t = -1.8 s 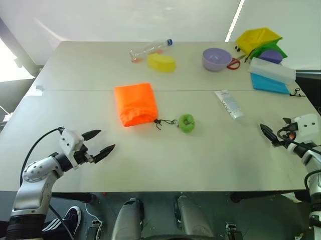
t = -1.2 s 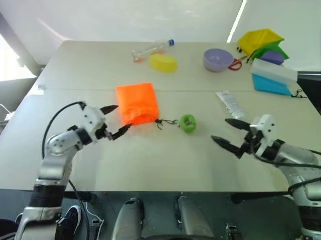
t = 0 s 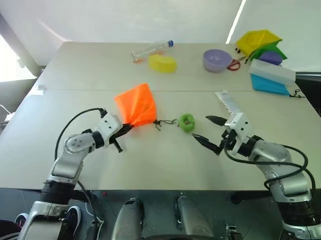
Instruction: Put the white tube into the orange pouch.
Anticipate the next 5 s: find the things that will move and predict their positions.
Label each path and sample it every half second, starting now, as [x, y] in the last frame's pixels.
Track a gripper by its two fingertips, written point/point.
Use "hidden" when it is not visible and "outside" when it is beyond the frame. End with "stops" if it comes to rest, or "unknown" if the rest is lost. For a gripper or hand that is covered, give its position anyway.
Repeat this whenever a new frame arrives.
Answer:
orange drawstring pouch: [137, 106] [134, 109] [134, 109] [134, 109] [135, 109] [135, 108] [135, 108] [135, 108] [134, 109] [133, 109] [130, 109]
white tube: [229, 104] [229, 104] [229, 104] [229, 104] [185, 131] [165, 136] [161, 131] [154, 128] [145, 125] [139, 120] hidden
left gripper: [131, 125]/[133, 126] [135, 126]/[137, 128] [135, 125]/[137, 127] [135, 125]/[137, 127] [137, 125]/[138, 126] [138, 124]/[141, 125] [139, 122]/[141, 124] [139, 122]/[141, 123] [141, 123]/[143, 125] stops
right gripper: [205, 116]/[192, 134] [239, 102]/[219, 110] [243, 109]/[227, 113] [239, 112]/[231, 115] [202, 134]/[193, 142] [181, 137]/[173, 146] [172, 130]/[163, 138] [164, 126]/[156, 135] [158, 124]/[151, 132] [153, 123]/[146, 129] [145, 121]/[139, 127]

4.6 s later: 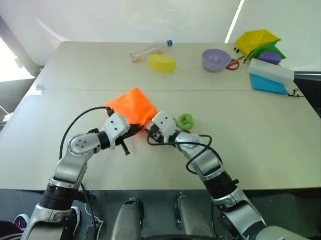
orange drawstring pouch: [132, 109] [129, 109] [129, 110] [129, 111] [128, 112] [129, 112] [130, 114] [133, 117] [135, 119] stops
green fuzzy ring: [186, 122] [182, 122] [182, 123] [182, 123] [182, 123] [191, 119] [196, 121] [194, 120] [192, 118] stops
left gripper: [141, 125]/[144, 127] [141, 125]/[143, 127] [141, 127]/[143, 129] [141, 128]/[143, 130] [141, 130]/[143, 132] [137, 132]/[140, 134] [136, 133]/[138, 136] [146, 124]/[149, 131] [156, 115]/[160, 127] [165, 116]/[166, 129] [165, 122]/[164, 134]
right gripper: [152, 122]/[145, 129] [143, 121]/[137, 126] [156, 120]/[147, 128] [171, 119]/[160, 130] [187, 118]/[172, 133] [192, 118]/[184, 125] [195, 122]/[192, 125] [193, 120]/[190, 124] [191, 119]/[188, 123] stops

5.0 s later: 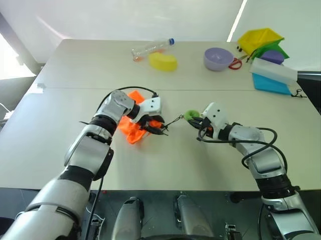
green fuzzy ring: [192, 116] [192, 116] [192, 116] [192, 116] [192, 116] [192, 114] [192, 114] [195, 111] [202, 107] [204, 104] [198, 116]
left gripper: [165, 122]/[164, 134] [166, 127]/[165, 130] [167, 127]/[166, 130] [167, 125]/[166, 137] [167, 122]/[169, 135] [168, 127]/[168, 132] [168, 129]/[167, 132] [162, 130]/[160, 135] [151, 133]/[149, 138] [143, 140]/[141, 145] [149, 115]/[147, 135]
right gripper: [192, 118]/[188, 121] [192, 118]/[188, 121] [192, 118]/[188, 121] [192, 118]/[188, 121] [191, 117]/[188, 121] [191, 116]/[187, 119] [191, 115]/[187, 119] [196, 112]/[192, 115] [204, 107]/[200, 110] [207, 104]/[204, 106] [207, 115]/[195, 131]

